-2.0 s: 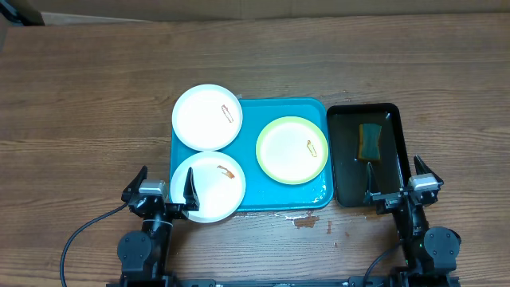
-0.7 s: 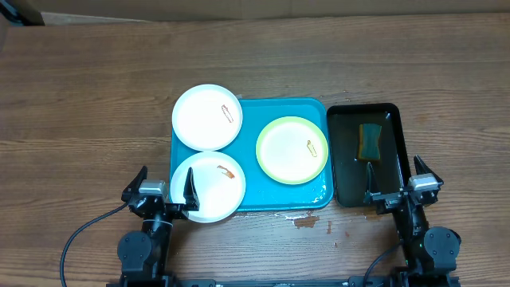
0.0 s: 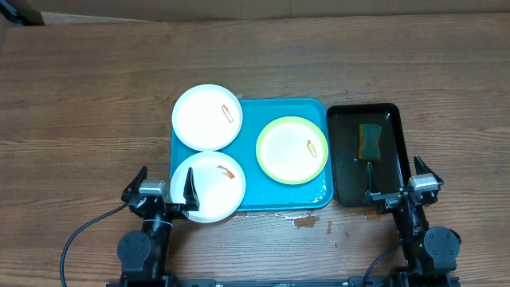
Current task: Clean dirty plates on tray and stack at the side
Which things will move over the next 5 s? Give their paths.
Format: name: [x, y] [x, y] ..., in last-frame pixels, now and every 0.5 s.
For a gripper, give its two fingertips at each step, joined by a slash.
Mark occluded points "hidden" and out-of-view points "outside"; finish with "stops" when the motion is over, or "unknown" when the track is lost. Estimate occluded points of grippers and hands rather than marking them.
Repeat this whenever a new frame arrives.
robot's left gripper: [148, 168]/[189, 169] [146, 164]/[188, 166] [142, 162]/[187, 166] [155, 129]/[196, 119] [210, 130]/[227, 127] [250, 146]/[269, 147] [247, 146]/[264, 147] [253, 144]/[267, 145] [254, 150]/[261, 150] [256, 150]/[256, 150] [255, 150]/[257, 150]
robot's right gripper: [369, 165]/[413, 157] [369, 165]/[412, 158] [371, 161]/[410, 157] [393, 90]/[431, 100] [394, 103]/[423, 114] [369, 130]/[401, 137] [360, 139]/[390, 146] [357, 155]/[381, 161] [357, 157]/[381, 163] [361, 157]/[376, 161] [363, 144]/[377, 147]

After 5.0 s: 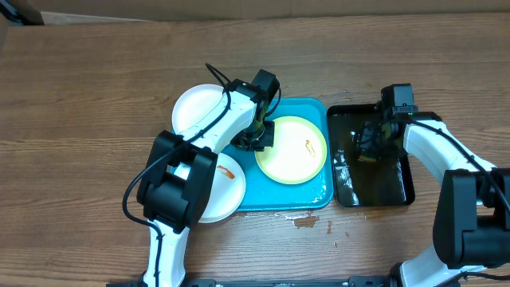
green and yellow sponge: [370, 143] [371, 144] [371, 144] [371, 150] [371, 160] [368, 168] [369, 170] [371, 161] [372, 151] [374, 142] [343, 135]
robot's right gripper: [360, 143]/[379, 147] [359, 129]/[382, 134] [361, 128]/[382, 132] [367, 148]/[378, 150] [369, 155]/[371, 156] [357, 163]/[375, 166] [363, 170]/[372, 172] [369, 150]/[369, 150] [367, 139]/[367, 139] [373, 141]/[373, 141] [370, 136]/[370, 136]

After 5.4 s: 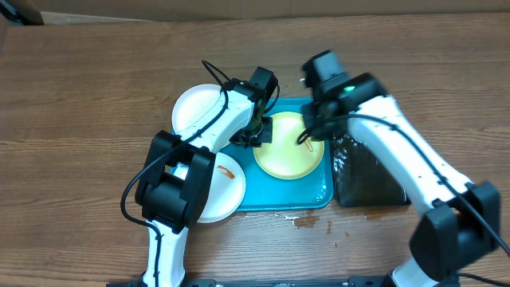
yellow-green plate: [288, 145] [288, 145] [288, 145] [289, 145] [289, 145] [288, 144] [289, 144] [289, 144] [289, 144] [280, 133] [284, 100]
green and yellow sponge: [319, 130] [309, 137] [312, 140] [314, 141] [303, 151] [321, 137] [339, 139] [355, 148] [371, 156] stops
robot's left gripper: [254, 145]/[254, 145] [254, 145]/[254, 145] [254, 145]/[254, 145] [255, 144]/[255, 144] [254, 144]/[255, 144] [254, 144]/[255, 144] [251, 144]/[259, 144] [250, 144]/[260, 144] [255, 145]/[256, 145] [248, 130]/[248, 130] [247, 102]/[247, 102]
robot's right gripper: [320, 124]/[320, 124] [316, 132]/[316, 132] [316, 139]/[316, 139] [315, 142]/[315, 142] [296, 151]/[296, 151] [306, 139]/[306, 139] [371, 143]/[371, 143] [363, 154]/[386, 159] [418, 109]/[455, 127] [458, 114]/[493, 140] [458, 114]/[493, 140]

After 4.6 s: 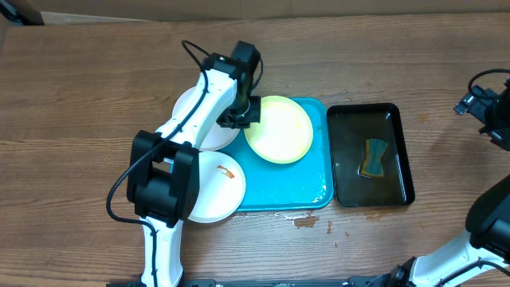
yellow-green plate: [278, 130] [286, 92] [339, 88] [368, 87] [371, 77] [364, 101] [287, 76] [133, 72] [116, 110] [112, 113] [112, 113]
robot's left gripper: [245, 127]/[245, 127] [251, 90]/[251, 90] [309, 80]/[309, 80] [348, 74]/[348, 74] [359, 58]/[359, 58] [351, 93]/[351, 93] [241, 56]/[241, 56] [87, 100]/[87, 100] [87, 128]/[87, 128] [77, 137]/[92, 118] [93, 134]/[108, 113]

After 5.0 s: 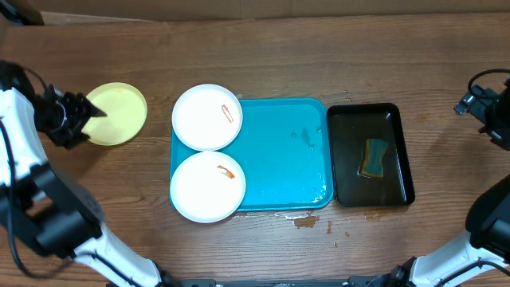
white plate with sauce smear: [208, 187] [208, 187] [208, 187] [208, 187] [208, 187] [210, 191] [230, 188] [249, 180] [266, 172] [282, 163] [283, 164]
robot's left gripper: [93, 134]/[108, 113] [162, 144]/[168, 142] [164, 220]/[183, 210] [177, 229]/[189, 218] [183, 219]/[188, 214] [184, 223]/[187, 220] [197, 218]/[197, 218] [220, 178]/[220, 178] [236, 164]/[236, 164] [246, 168]/[249, 167] [244, 156]/[253, 155]

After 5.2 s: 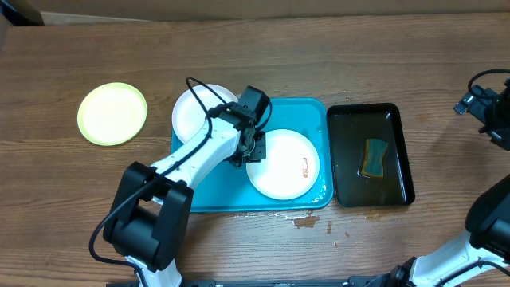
white plate with sauce smear: [283, 164] [283, 164] [284, 160] [283, 155] stops
robot's left gripper: [244, 157]/[254, 156] [239, 159]/[253, 159] [247, 158]/[247, 158] [245, 158]/[247, 157] [236, 157]/[248, 154] [236, 158]/[249, 154] [233, 159]/[250, 155] [233, 158]/[249, 155] [233, 158]/[249, 155] [233, 160]/[248, 157] [239, 161]/[253, 158]
robot's right gripper: [458, 114]/[493, 139] [458, 114]/[493, 139] [466, 102]/[501, 126] [458, 82]/[487, 109] [381, 115]/[411, 136] [363, 155]/[395, 164] [361, 170]/[379, 174] [361, 157]/[380, 161] [368, 143]/[369, 144] [359, 153]/[384, 159] [362, 150]/[380, 154]

